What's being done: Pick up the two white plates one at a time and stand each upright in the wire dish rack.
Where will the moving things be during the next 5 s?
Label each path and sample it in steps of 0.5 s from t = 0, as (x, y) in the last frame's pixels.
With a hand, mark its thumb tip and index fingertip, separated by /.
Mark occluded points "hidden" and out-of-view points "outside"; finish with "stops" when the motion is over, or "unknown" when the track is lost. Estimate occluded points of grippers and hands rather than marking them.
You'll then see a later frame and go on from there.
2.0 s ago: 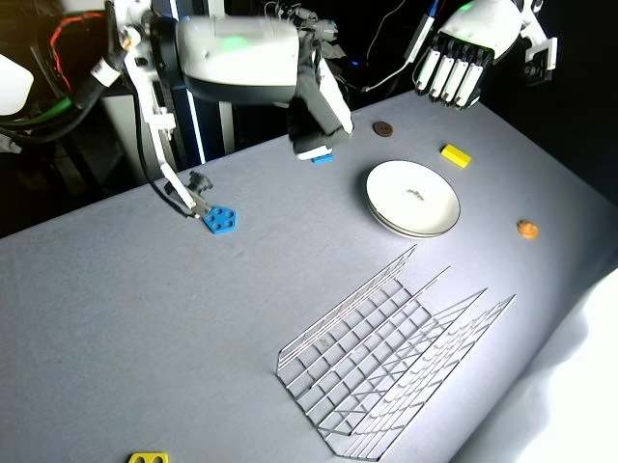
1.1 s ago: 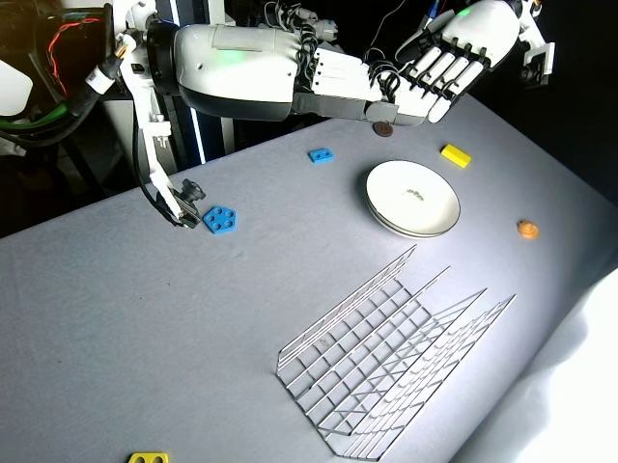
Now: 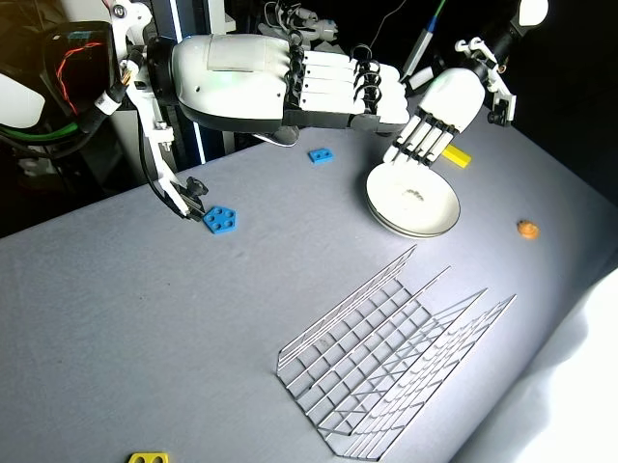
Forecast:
left robot hand: (295, 138)/(406, 110) (296, 155)/(408, 123) (297, 158)/(407, 125) (298, 156)/(408, 122) (299, 153)/(409, 120) (305, 163)/(410, 129) (318, 185)/(411, 152) (331, 208)/(412, 176) (348, 223)/(423, 191) (370, 226)/(440, 196) (369, 225)/(411, 207)
right robot hand: (398, 93)/(386, 161) (396, 112)/(399, 176) (398, 119)/(407, 179) (399, 119)/(405, 179) (398, 120)/(401, 180) (387, 122)/(388, 186) (380, 127)/(386, 185) (372, 132)/(384, 184) (368, 135)/(383, 183) stops

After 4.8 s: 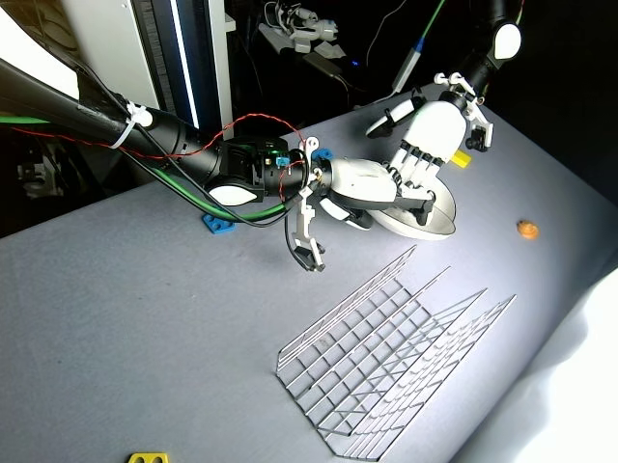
white plate: (408, 203) (408, 205) (406, 205) (405, 201) (407, 189) (418, 172) (423, 156) (421, 150) (417, 173) (414, 195) (417, 222)
left robot hand: (370, 225)/(417, 205) (369, 225)/(401, 209) (369, 222)/(398, 209) (369, 215)/(394, 204) (381, 191)/(406, 181) (395, 166)/(423, 159) (401, 139)/(431, 140) (401, 116)/(433, 125) (392, 126)/(427, 143) (388, 150)/(429, 162) (390, 174)/(432, 186)
right robot hand: (367, 135)/(383, 183) (367, 135)/(384, 183) (381, 121)/(396, 179) (396, 106)/(412, 171) (414, 94)/(439, 155) (429, 89)/(453, 152) (426, 93)/(445, 158) (412, 101)/(429, 168) (407, 114)/(423, 177) (406, 122)/(425, 181) (407, 125)/(428, 185)

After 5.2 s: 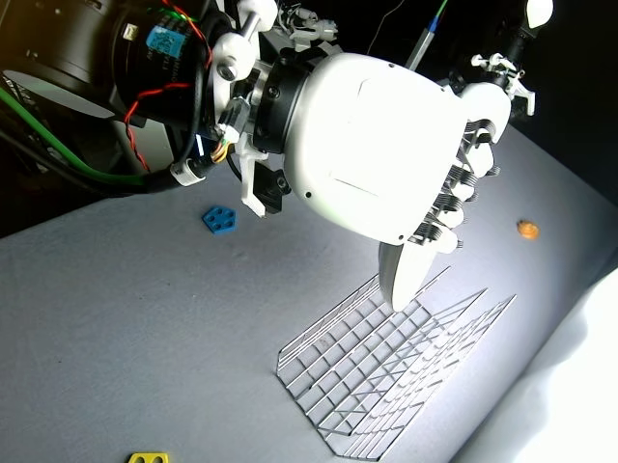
white plate: (418, 233) (411, 278) (405, 317) (404, 329) (404, 343) (404, 361) (400, 366) (397, 368) (400, 369) (400, 369) hidden
left robot hand: (391, 183)/(434, 196) (380, 226)/(430, 243) (371, 264)/(427, 285) (369, 279)/(426, 301) (369, 296)/(425, 318) (377, 318)/(427, 338) (377, 324)/(425, 343) (378, 326)/(425, 352) (378, 323)/(444, 372) (379, 319)/(456, 382) (381, 308)/(489, 388)

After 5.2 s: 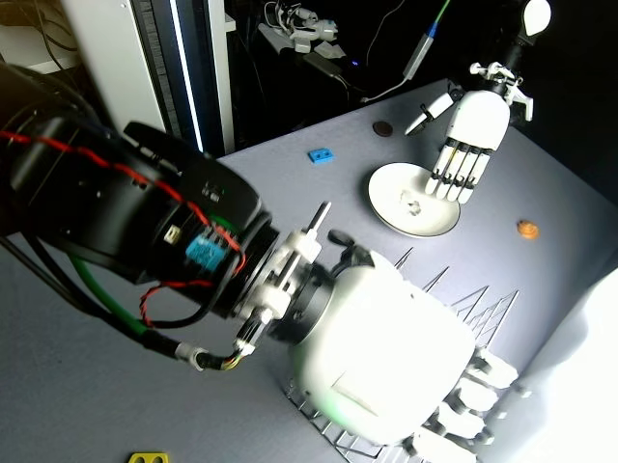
white plate: (413, 201) (415, 199) hidden (427, 195) (430, 195) (432, 196) (431, 196) (430, 198) (428, 202) (420, 196) (409, 171)
left robot hand: (381, 304)/(502, 391) (407, 241)/(525, 296) (402, 192)/(501, 197) (377, 193)/(475, 176) (383, 207)/(468, 185) (390, 219)/(459, 195) (400, 217)/(445, 202) (401, 215)/(430, 202) (399, 218)/(425, 205) (392, 210)/(419, 200) (387, 177)/(420, 168)
right robot hand: (406, 134)/(429, 193) (405, 136)/(430, 195) (403, 136)/(430, 195) (401, 136)/(431, 196) (400, 136)/(431, 195) (400, 136)/(431, 195) (400, 136)/(431, 195) (400, 136)/(430, 195) (404, 131)/(432, 192) (413, 116)/(441, 182) (418, 112)/(445, 179)

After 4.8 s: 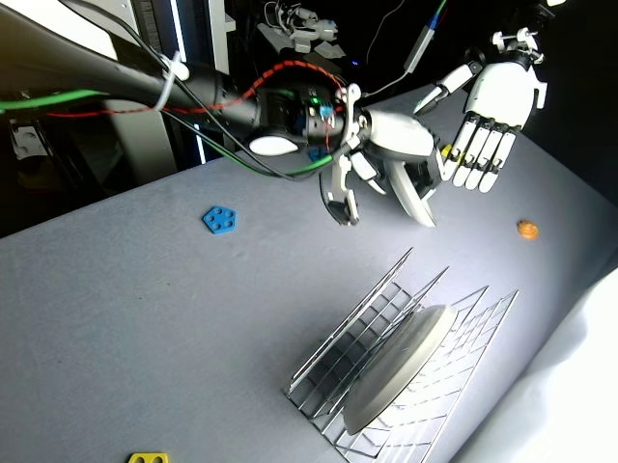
white plate: (408, 181) (409, 156) (412, 142) (409, 157) (407, 201) (425, 220) (422, 245) (407, 273) (404, 284) (408, 289) (410, 297)
wire dish rack: (396, 364) (396, 364) (396, 364) (396, 364) (396, 364) (396, 364) (398, 365) (402, 367) (402, 368) (403, 369) (406, 372)
left robot hand: (386, 193)/(417, 183) (389, 153)/(424, 146) (389, 134)/(429, 130) (390, 136)/(428, 144) (393, 161)/(428, 177) (406, 180)/(442, 194) (401, 202)/(439, 216) (387, 230)/(425, 244) (387, 245)/(424, 260) (391, 255)/(428, 270) (394, 267)/(431, 282)
right robot hand: (415, 113)/(444, 179) (422, 111)/(446, 179) (423, 111)/(446, 179) (423, 110)/(447, 177) (424, 107)/(447, 175) (421, 105)/(444, 173) (419, 104)/(441, 172) (416, 104)/(438, 171) (412, 103)/(435, 170) (409, 102)/(431, 168) (406, 100)/(427, 166)

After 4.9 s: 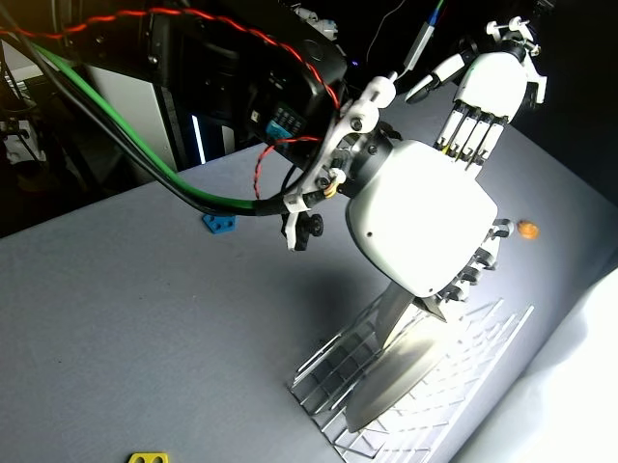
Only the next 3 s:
white plate: (407, 373) (417, 382) (423, 384) (429, 387) (431, 389) (422, 381) (420, 379)
white plate: (410, 293) (409, 310) stops
left robot hand: (394, 262)/(432, 278) (394, 281)/(432, 296) (397, 286)/(438, 304) (394, 290)/(455, 311) (393, 288)/(487, 317) (397, 275)/(524, 303) (396, 243)/(533, 285)
right robot hand: (407, 100)/(428, 166) (403, 100)/(425, 166) (407, 108)/(431, 173) stops

